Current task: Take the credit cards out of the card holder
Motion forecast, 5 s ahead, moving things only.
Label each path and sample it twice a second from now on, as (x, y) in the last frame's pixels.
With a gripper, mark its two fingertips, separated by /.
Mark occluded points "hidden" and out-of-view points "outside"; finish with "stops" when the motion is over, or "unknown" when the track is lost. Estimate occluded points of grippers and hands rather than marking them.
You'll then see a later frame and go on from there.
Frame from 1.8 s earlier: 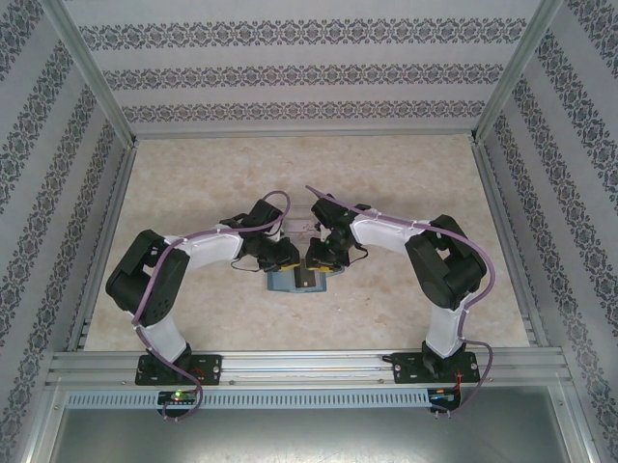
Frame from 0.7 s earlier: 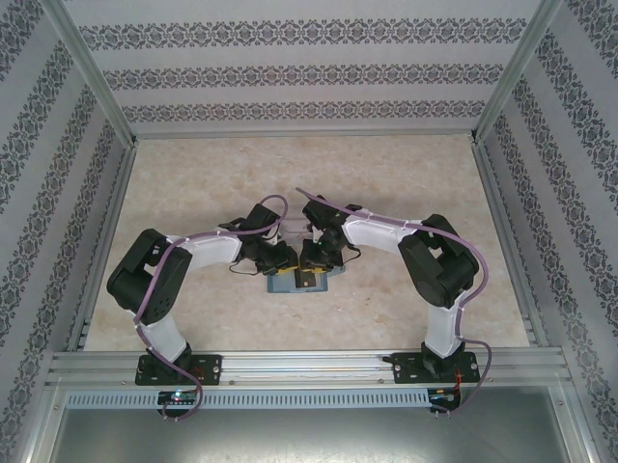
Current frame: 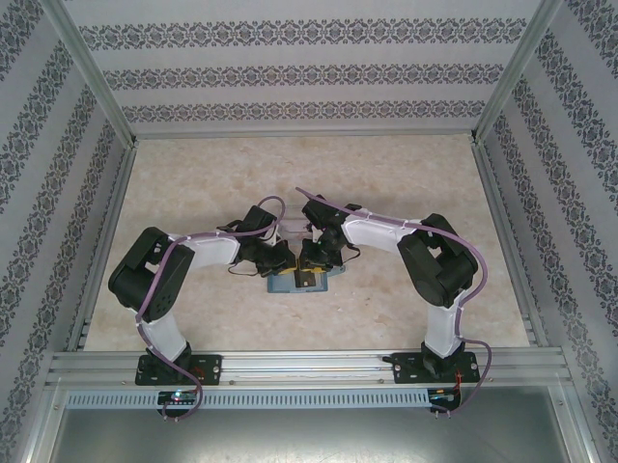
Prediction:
black credit card: (304, 274) (304, 273) (296, 273) (290, 273) (288, 273) (288, 272) (289, 273) (291, 274) (286, 267) (285, 242) (294, 219)
robot's left gripper: (295, 268)/(296, 268) (294, 267)/(294, 267) (285, 265)/(286, 265) (280, 266)/(281, 266) (278, 265)/(279, 264) (282, 264)/(284, 263) (285, 267)/(289, 265) (288, 270)/(289, 270) (283, 266)/(284, 266) (283, 239)/(283, 239) (295, 216)/(295, 216)
robot's right gripper: (305, 270)/(312, 271) (303, 269)/(312, 271) (305, 268)/(313, 269) (305, 268)/(313, 270) (304, 269)/(312, 270) (304, 268)/(311, 270) (304, 268)/(311, 270) (304, 268)/(311, 269) (316, 260)/(324, 261) (330, 256)/(338, 258) (336, 255)/(344, 257)

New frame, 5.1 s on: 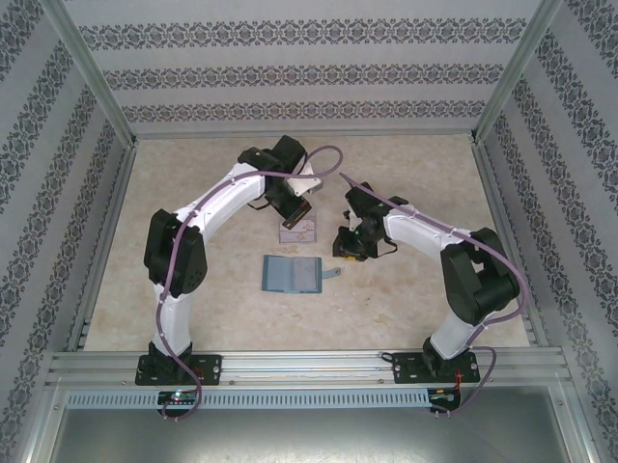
robot's left gripper: (297, 214)/(297, 214) (298, 206)/(298, 206) (296, 206)/(296, 207) (291, 217)/(291, 217) (288, 213)/(288, 218) (286, 206)/(287, 210) (288, 210)/(288, 211) (288, 210)/(288, 211) (286, 203)/(287, 204) (279, 211)/(281, 212) (278, 226)/(279, 226)
robot's right gripper: (337, 256)/(345, 258) (343, 255)/(350, 257) (351, 260)/(359, 262) (352, 261)/(360, 264) (352, 262)/(360, 264) (352, 262)/(360, 264) (352, 262)/(360, 264) (352, 262)/(360, 264) (346, 263)/(354, 265) (328, 266)/(336, 267) (326, 271)/(334, 272)

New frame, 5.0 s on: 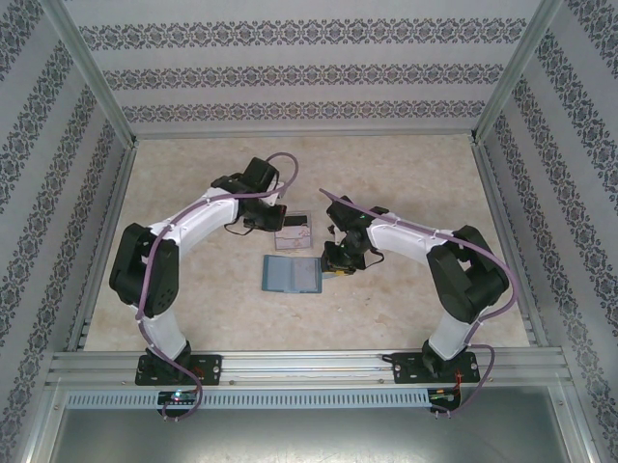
robot's left gripper: (278, 226)/(278, 226) (285, 229)/(285, 229) (300, 260)/(300, 260) (311, 273)/(311, 273) (308, 275)/(308, 275) (295, 274)/(301, 274) (280, 273)/(292, 273) (269, 271)/(282, 273) (277, 265)/(278, 265) (296, 269)/(296, 269) (288, 272)/(288, 272)

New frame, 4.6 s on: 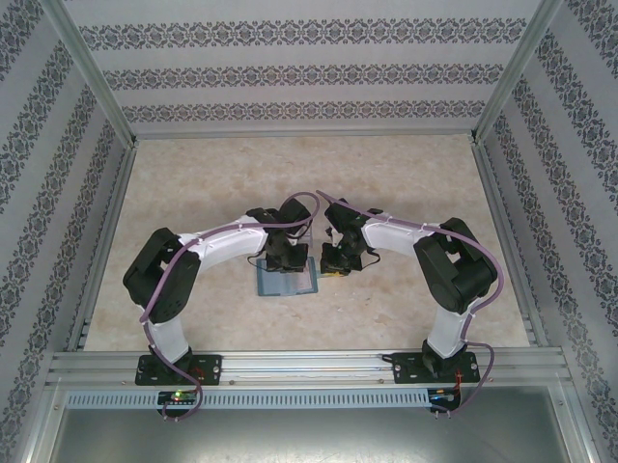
robot's left gripper: (298, 271)/(298, 271) (282, 273)/(282, 273) (269, 279)/(271, 279) (257, 271)/(263, 272) (267, 267)/(270, 268) (298, 263)/(300, 263) (300, 278)/(301, 278) (291, 282)/(291, 282) (289, 281)/(289, 281) (287, 280)/(290, 279) (289, 278)/(293, 277)
robot's right gripper: (325, 274)/(329, 274) (325, 274)/(330, 274) (327, 281)/(332, 281) (328, 280)/(335, 280) (316, 275)/(323, 276) (309, 274)/(316, 275) stops

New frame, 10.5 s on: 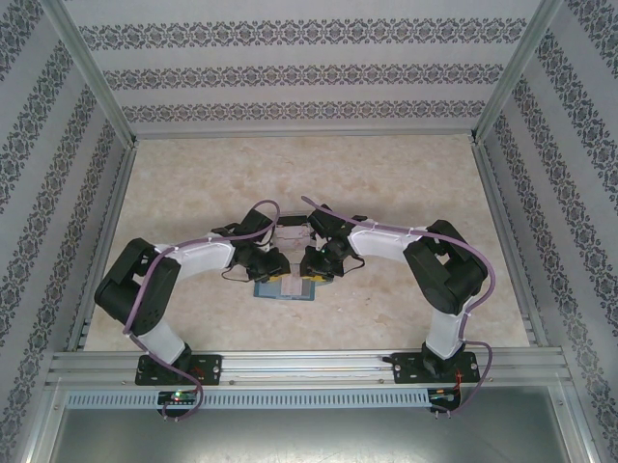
pale pink credit card: (292, 280) (292, 279) (290, 279) (281, 279) (281, 279) (283, 278) (276, 269) (271, 254) (277, 246) (282, 238) (287, 231)
robot's left gripper: (281, 276)/(288, 273) (284, 276)/(287, 275) (279, 273)/(280, 272) (271, 270)/(273, 269) (275, 274)/(277, 273) (279, 273)/(280, 273) (275, 263)/(275, 263) (274, 246)/(274, 246) (287, 222)/(287, 222) (292, 218)/(292, 218) (292, 226)/(292, 226)
robot's right gripper: (304, 277)/(312, 279) (304, 277)/(312, 279) (305, 277)/(312, 279) (305, 277)/(312, 279) (305, 277)/(312, 279) (305, 277)/(312, 279) (313, 276)/(320, 277) (330, 266)/(337, 268) (344, 262)/(351, 264) (351, 262)/(359, 264) (354, 261)/(361, 264)

